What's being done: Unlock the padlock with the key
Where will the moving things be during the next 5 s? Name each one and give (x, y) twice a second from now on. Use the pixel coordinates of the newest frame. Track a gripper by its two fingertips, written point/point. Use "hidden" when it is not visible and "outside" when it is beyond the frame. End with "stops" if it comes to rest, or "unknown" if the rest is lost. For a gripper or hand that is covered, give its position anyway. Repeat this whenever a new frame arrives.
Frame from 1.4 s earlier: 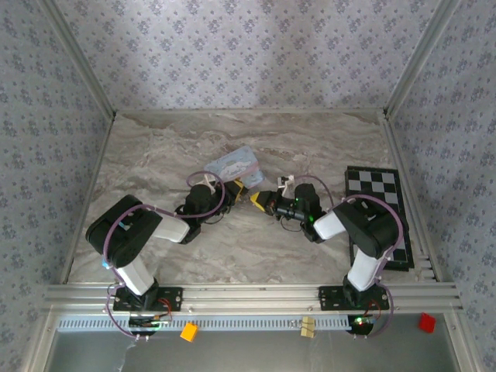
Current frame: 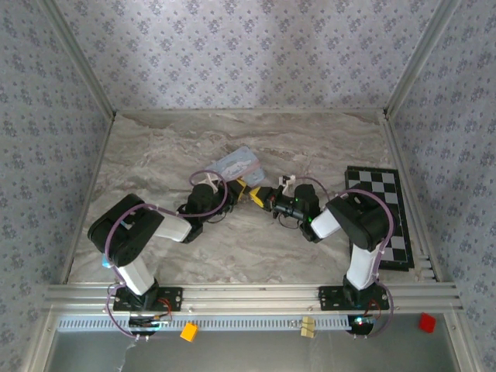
light blue cartoon tin box: (236, 170) (239, 173) (241, 176) (243, 178) (244, 180) (244, 186) (242, 190) (241, 191) (241, 191) (241, 191) (244, 187)
small black padlock: (246, 192) (248, 195) (250, 198) (252, 200) (252, 202) (249, 209) (245, 212) (242, 214) (242, 214) (241, 214) (244, 209)
small silver key: (247, 199) (251, 201) (254, 202) (257, 204) (257, 207) (253, 214) (249, 218) (247, 219) (246, 219) (245, 219) (247, 215)
robot's left gripper: (245, 187)/(246, 185) (245, 187)/(246, 185) (247, 187)/(248, 185) (250, 197)/(251, 195) (250, 198)/(251, 196) (248, 204)/(249, 203) (242, 210)/(243, 208) (241, 210)/(242, 208) stops
robot's right gripper: (252, 192)/(252, 193) (253, 192)/(253, 192) (254, 192)/(255, 192) (260, 189)/(265, 196) (257, 208)/(264, 209) (252, 226)/(262, 215) (247, 232)/(255, 221) (247, 224)/(252, 218) (245, 222)/(250, 218) (246, 220)/(247, 219) (247, 218)/(247, 218)

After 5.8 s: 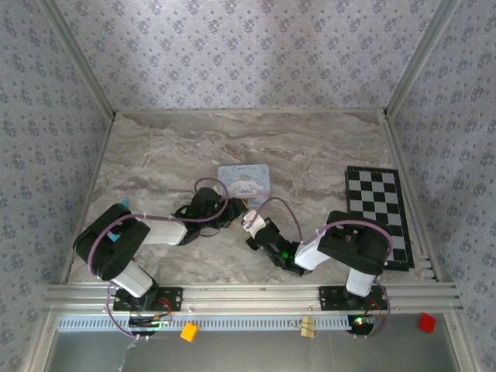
light blue cartoon tin box: (244, 186) (243, 186) (243, 185) (243, 185) (243, 184) (243, 183) (244, 183) (244, 182) (248, 183) (257, 186) (257, 184)
small black padlock: (245, 208) (246, 208) (247, 208) (248, 209) (248, 210) (249, 210) (248, 210) (248, 211) (249, 212) (254, 212) (255, 211)
robot's left gripper: (239, 214)/(246, 207) (244, 212)/(247, 209) (244, 211)/(246, 209) (244, 210)/(245, 209) (235, 210)/(243, 203) (208, 195)/(223, 186) (210, 189)/(226, 182) (217, 191)/(232, 185) (223, 194)/(237, 188) (232, 199)/(246, 194) (233, 196)/(247, 190)
robot's right gripper: (249, 220)/(249, 220) (248, 220)/(248, 220) (249, 219)/(249, 219) (250, 219)/(250, 219) (251, 218)/(251, 218) (252, 217)/(253, 217) (253, 216)/(253, 216) (249, 214)/(257, 214) (263, 210)/(274, 210) (274, 202)/(284, 204) (264, 208)/(272, 208)

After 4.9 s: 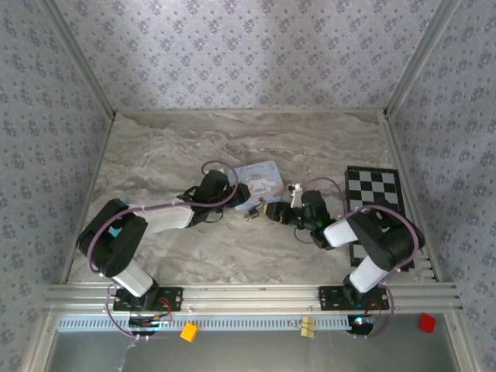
light blue cartoon tin box: (257, 185) (258, 181) (255, 177) (255, 177) (254, 177) (254, 177) (254, 175) (254, 173) (255, 164) (257, 152) (257, 152)
small black padlock: (254, 212) (256, 208) (255, 205) (253, 206) (254, 206) (255, 205) (260, 201) (265, 197) (272, 197) (282, 209) (284, 222)
small silver key: (247, 217) (250, 213) (253, 211) (248, 210) (250, 212) (252, 211) (258, 207) (264, 203) (271, 203) (279, 216) (283, 230)
robot's left gripper: (232, 198)/(246, 192) (233, 192)/(247, 186) (231, 190)/(245, 183) (231, 189)/(244, 182) (230, 189)/(243, 182) (230, 189)/(242, 182) (230, 190)/(242, 182) (229, 190)/(242, 182) (233, 176)/(247, 169) (230, 160)/(247, 156) (208, 178)/(228, 177)
robot's right gripper: (265, 207)/(273, 208) (259, 201)/(267, 201) (256, 196)/(263, 196) (254, 197)/(258, 197) (256, 196)/(257, 196) (258, 197)/(258, 197) (262, 196)/(262, 196) (266, 190)/(266, 190) (280, 189)/(280, 189) (287, 201)/(287, 201) (287, 215)/(287, 215)

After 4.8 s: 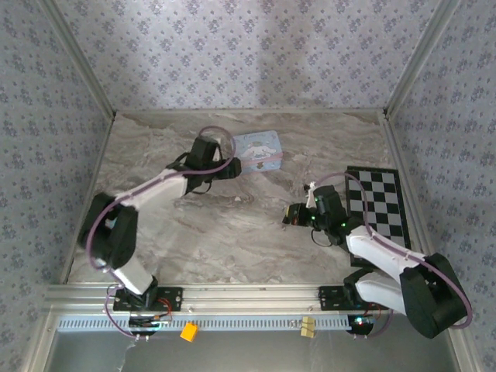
robot's left gripper: (218, 168)/(237, 166) (187, 190)/(209, 188) (168, 195)/(192, 191) (150, 195)/(177, 187) (130, 185)/(159, 175) (135, 184)/(164, 182) (147, 180)/(175, 182) (141, 178)/(167, 176) stops
robot's right gripper: (288, 210)/(288, 210) (281, 216)/(281, 216) (277, 214)/(280, 214) (285, 201)/(294, 201) (314, 182)/(345, 183) (329, 193)/(359, 193) (321, 188)/(350, 184) (318, 186)/(345, 180) (329, 179)/(355, 178) (331, 175)/(358, 175) (331, 175)/(358, 176)

